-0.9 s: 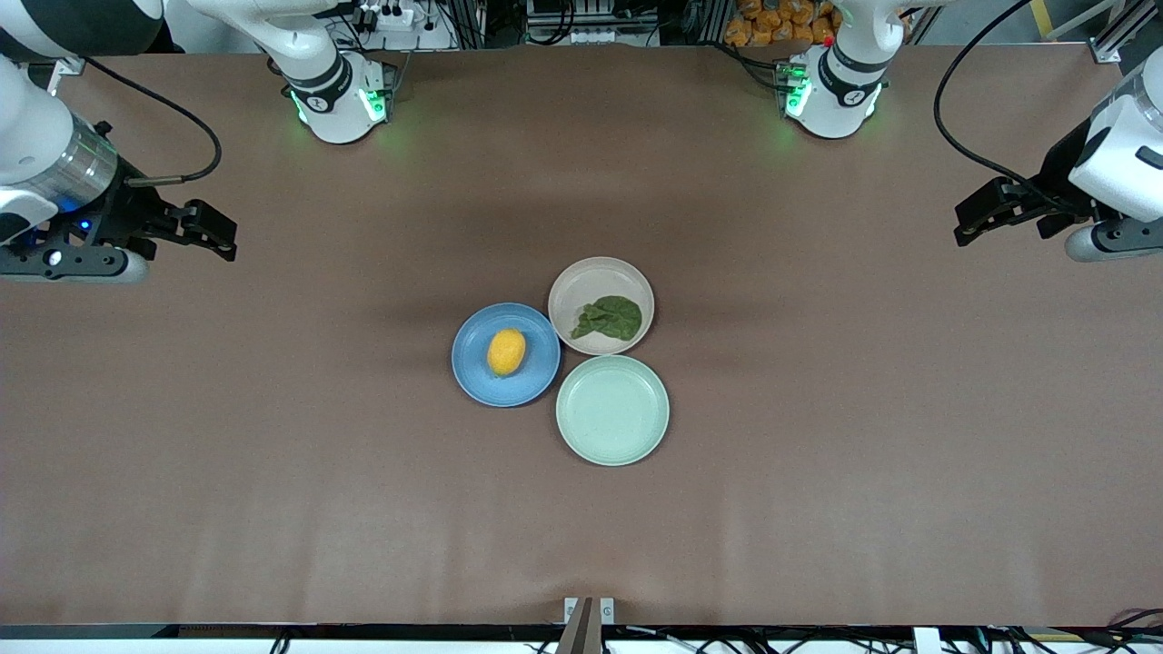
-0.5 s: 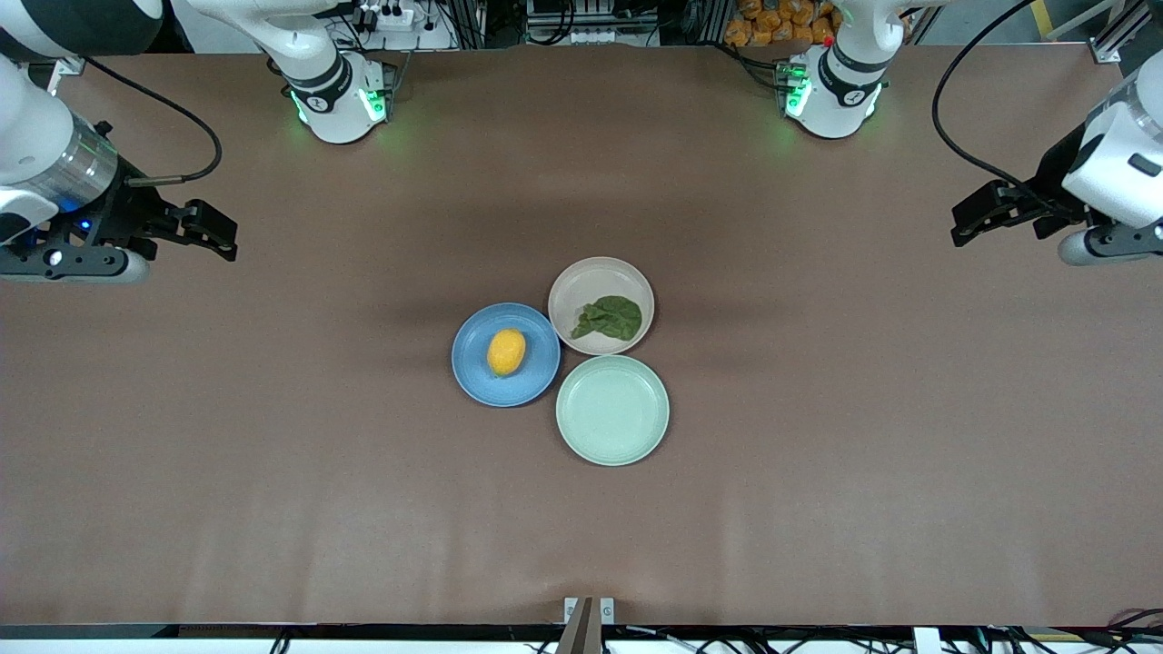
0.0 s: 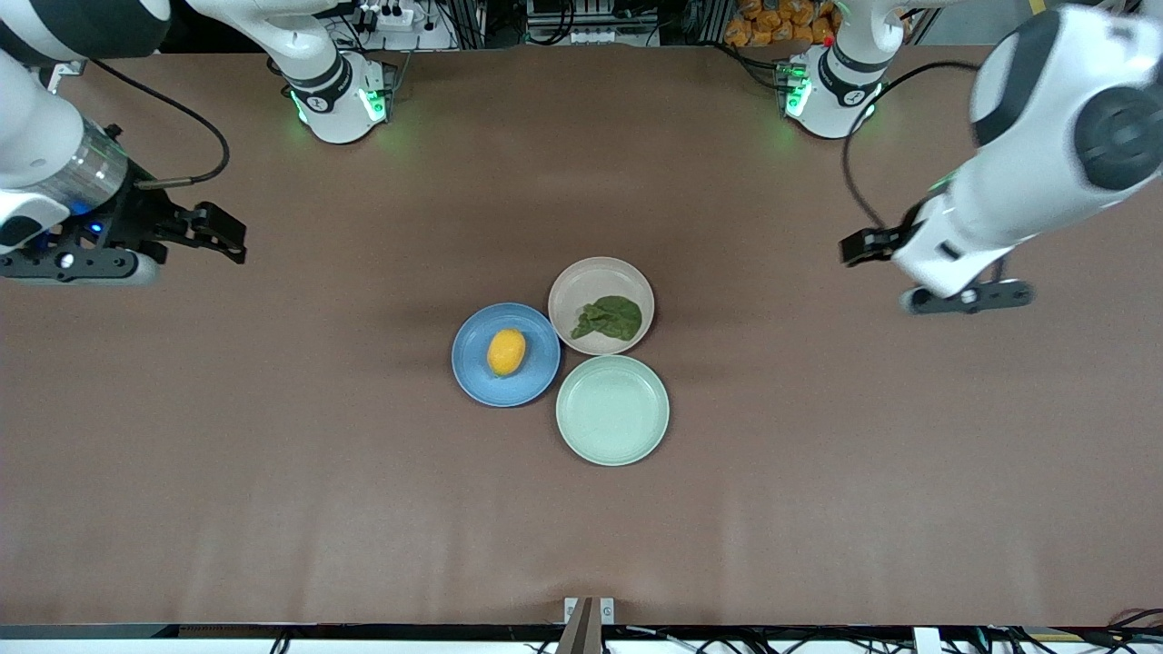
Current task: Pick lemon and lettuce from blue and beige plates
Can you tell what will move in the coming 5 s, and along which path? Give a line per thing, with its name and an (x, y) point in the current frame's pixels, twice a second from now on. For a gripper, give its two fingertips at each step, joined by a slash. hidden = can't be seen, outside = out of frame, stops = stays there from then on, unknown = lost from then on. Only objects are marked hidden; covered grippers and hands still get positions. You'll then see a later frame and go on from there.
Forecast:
yellow lemon: (507, 351) (507, 351) (507, 351) (507, 351) (507, 351) (504, 351) (439, 354) (356, 355) (284, 351) (290, 348) (296, 345)
green lettuce leaf: (609, 318) (609, 318) (609, 318) (609, 318) (609, 318) (609, 318) (607, 319) (606, 322) (615, 332) (631, 347) (649, 362)
robot's left gripper: (851, 262)/(917, 256) (711, 304)/(764, 289) (625, 314)/(667, 291) (607, 328)/(639, 305) (601, 333)/(631, 308) (596, 333)/(622, 312) (594, 319)/(604, 311) (599, 320)/(600, 319) (604, 326)/(606, 325) (625, 340)/(626, 339) (639, 352)/(640, 351)
robot's right gripper: (172, 260)/(244, 259) (301, 306)/(362, 314) (432, 324)/(484, 337) (478, 340)/(524, 354) (483, 340)/(527, 354) (493, 344)/(525, 354) (470, 347)/(499, 356) (331, 353)/(364, 355) (263, 353)/(292, 351) (279, 346)/(307, 345) (269, 345)/(308, 344)

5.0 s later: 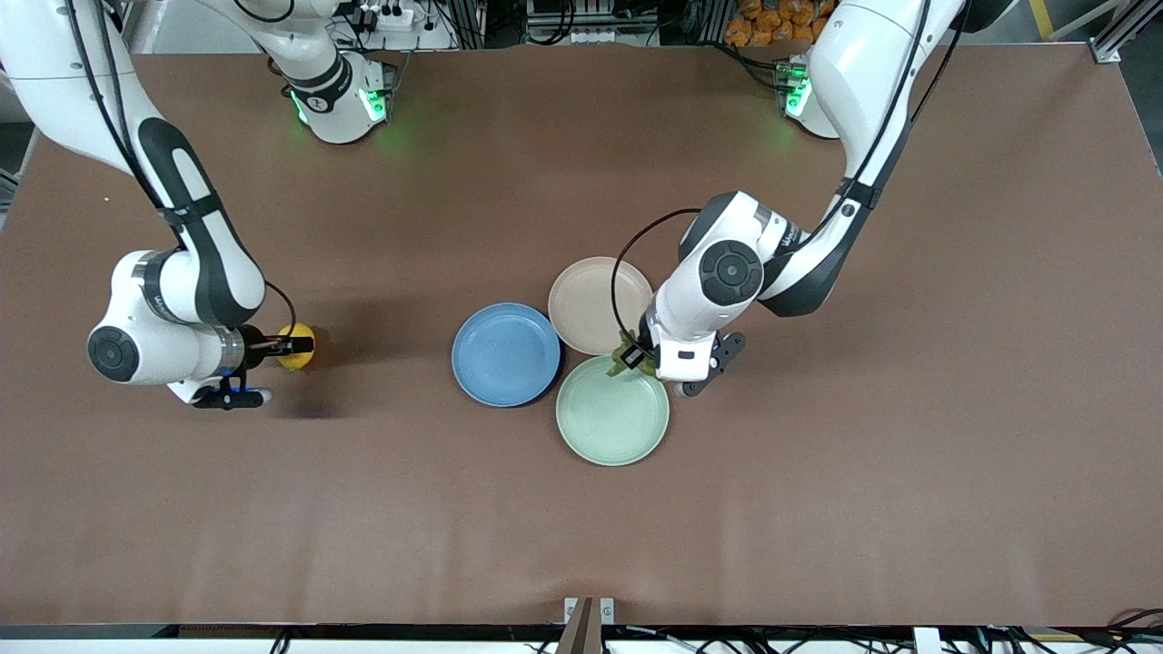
green lettuce leaf: (645, 360) (682, 381) (726, 399) (749, 391) (768, 385) stops
robot's left gripper: (639, 352)/(640, 351) (672, 371)/(673, 370) (727, 393)/(729, 392) (771, 389)/(773, 388) (768, 382)/(769, 381) (762, 379)/(766, 377) (758, 388)/(778, 376) (773, 402)/(818, 376) (794, 402)/(846, 381) (909, 334)/(984, 323) (1000, 270)/(1079, 261)
robot's right gripper: (272, 345)/(308, 344) (228, 344)/(275, 344) (144, 320)/(203, 319) (75, 275)/(148, 275) (81, 265)/(157, 264) (82, 259)/(157, 259) (85, 254)/(160, 253) stops

